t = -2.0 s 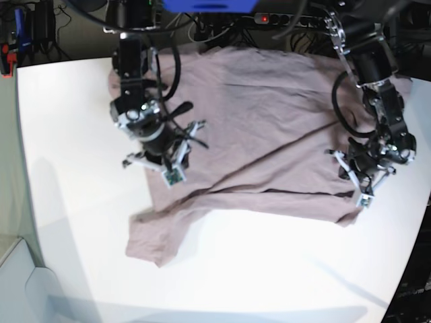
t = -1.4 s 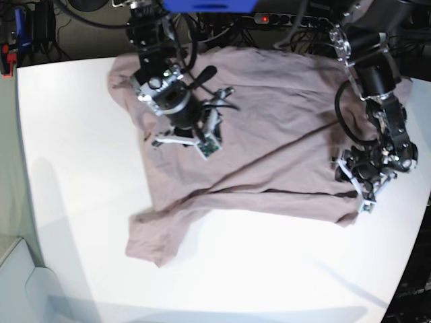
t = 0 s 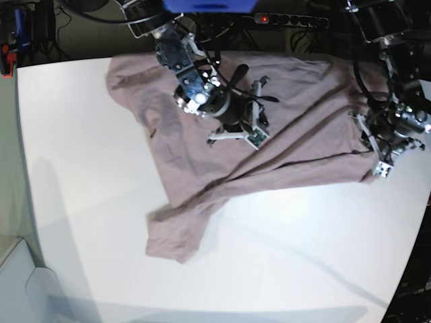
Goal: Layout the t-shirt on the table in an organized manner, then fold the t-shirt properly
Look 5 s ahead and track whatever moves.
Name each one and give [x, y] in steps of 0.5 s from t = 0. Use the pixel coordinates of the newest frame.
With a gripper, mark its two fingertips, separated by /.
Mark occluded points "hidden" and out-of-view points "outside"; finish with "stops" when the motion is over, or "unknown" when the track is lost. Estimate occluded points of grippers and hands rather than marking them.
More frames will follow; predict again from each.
mauve t-shirt: [246, 124] [246, 124] [246, 124] [246, 124] [246, 124] [246, 124] [246, 124] [248, 127] [253, 133] [257, 139] [258, 139]
robot's left gripper: [375, 145]/[364, 140] [397, 151]/[369, 146] [384, 156]/[362, 152] [386, 155]/[365, 153] [378, 152]/[363, 151] [378, 163]/[366, 162] [365, 168]/[364, 168] [371, 208]/[370, 208] [366, 220]/[365, 220] [386, 232]/[385, 233] [411, 225]/[401, 231]
robot's right gripper: [265, 126]/[261, 130] [262, 127]/[258, 131] [262, 127]/[258, 131] [262, 127]/[258, 131] [262, 127]/[258, 131] [260, 127]/[256, 131] [257, 127]/[253, 131] [254, 129]/[250, 133] [248, 129]/[244, 133] [239, 131]/[235, 135] [238, 127]/[234, 130]

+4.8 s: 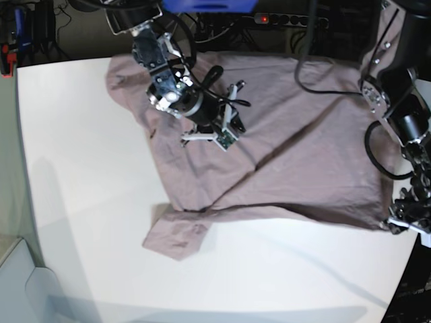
mauve t-shirt: [257, 139] [259, 139] [263, 140] [267, 140] [269, 140] [272, 139] [282, 135] [283, 132] stops
robot's left gripper: [396, 230]/[390, 232] [408, 218]/[398, 225] [345, 170]/[345, 170] [374, 171]/[374, 171] [345, 164]/[345, 164] [346, 152]/[346, 152] [343, 155]/[343, 155] stops
robot's right gripper: [239, 129]/[235, 132] [228, 125]/[224, 129] [166, 155]/[160, 157] [145, 156]/[134, 160] [152, 176]/[140, 180] [183, 153]/[173, 160] [234, 139]/[227, 150] [270, 131]/[265, 142] [236, 162]/[228, 174] [228, 147]/[209, 166] [222, 144]/[204, 162]

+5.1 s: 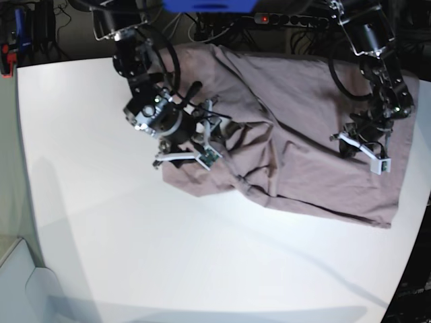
mauve t-shirt: [286, 131] [286, 131] [287, 133] [289, 135] [291, 137] [291, 137] [291, 137] [290, 137] [292, 136] stops
robot's right gripper: [218, 142]/[202, 159] [215, 144]/[208, 152] [199, 209]/[198, 210] [222, 283]/[221, 284] [271, 222]/[267, 228] [231, 205]/[216, 223] [221, 189]/[206, 204] [218, 177]/[209, 186] [256, 187]/[256, 188] [288, 142]/[281, 165] [213, 185]/[197, 200]

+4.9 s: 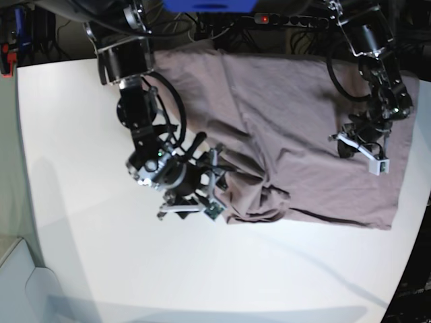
mauve t-shirt: [294, 134] [294, 134] [294, 134] [289, 136] [276, 140] [264, 144] [261, 145] [261, 145] [250, 147] [237, 146] [234, 146]
robot's left gripper: [340, 153]/[340, 153] [340, 153]/[340, 153] [340, 153]/[340, 153] [340, 153]/[340, 153] [340, 153]/[340, 153] [341, 153]/[341, 153] [355, 151]/[355, 151] [357, 162]/[357, 162] [357, 166]/[357, 166] [352, 175]/[352, 175] [353, 130]/[352, 130]
robot's right gripper: [225, 189]/[209, 206] [223, 170]/[208, 186] [235, 158]/[222, 175] [232, 158]/[226, 166] [196, 209]/[195, 210] [152, 249]/[150, 250] [145, 225]/[129, 236] [153, 176]/[152, 177] [132, 160]/[131, 161] [101, 142]/[100, 142] [113, 141]/[113, 141]

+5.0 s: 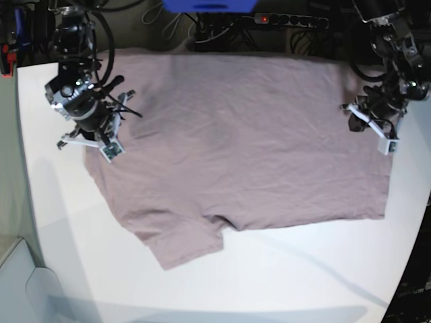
mauve t-shirt: [234, 146] [234, 146] [234, 153] [223, 167] [222, 169] [221, 169] [217, 171] stops
robot's left gripper: [353, 130]/[352, 130] [370, 114]/[370, 114] [364, 163]/[364, 163] [345, 194]/[345, 194] [368, 171]/[368, 171] [364, 147]/[363, 147] [364, 147]/[364, 147] [365, 148]/[365, 148] [393, 145]/[378, 146] [413, 126]/[396, 128] [394, 107]/[378, 109]
robot's right gripper: [113, 141]/[113, 141] [140, 130]/[139, 130] [143, 157]/[142, 157] [117, 179]/[116, 180] [142, 218]/[141, 219] [138, 218]/[138, 218] [100, 217]/[99, 217] [65, 243]/[64, 243] [92, 177]/[74, 182] [93, 117]/[67, 125] [94, 106]/[69, 113]

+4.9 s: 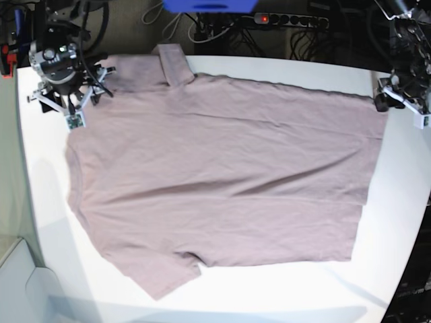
mauve t-shirt: [215, 171] [215, 171] [215, 171] [215, 171] [214, 170] [214, 171] [213, 184] [211, 195] [211, 200] stops
robot's left gripper: [393, 108]/[378, 109] [385, 108]/[384, 108] [385, 108]/[384, 108] [385, 108]/[384, 108] [385, 108]/[384, 108] [383, 107]/[382, 107] [393, 140]/[392, 140] [393, 175]/[392, 175] [388, 183]/[387, 183] [387, 179]/[386, 180] [384, 180]/[383, 181]
robot's right gripper: [95, 104]/[69, 111] [96, 90]/[71, 98] [124, 72]/[98, 78] [132, 68]/[107, 75] [121, 78]/[119, 79] [117, 92]/[115, 93] [106, 137]/[105, 137] [105, 161]/[103, 161] [110, 175]/[109, 175] [116, 187]/[114, 187] [118, 187]/[117, 187]

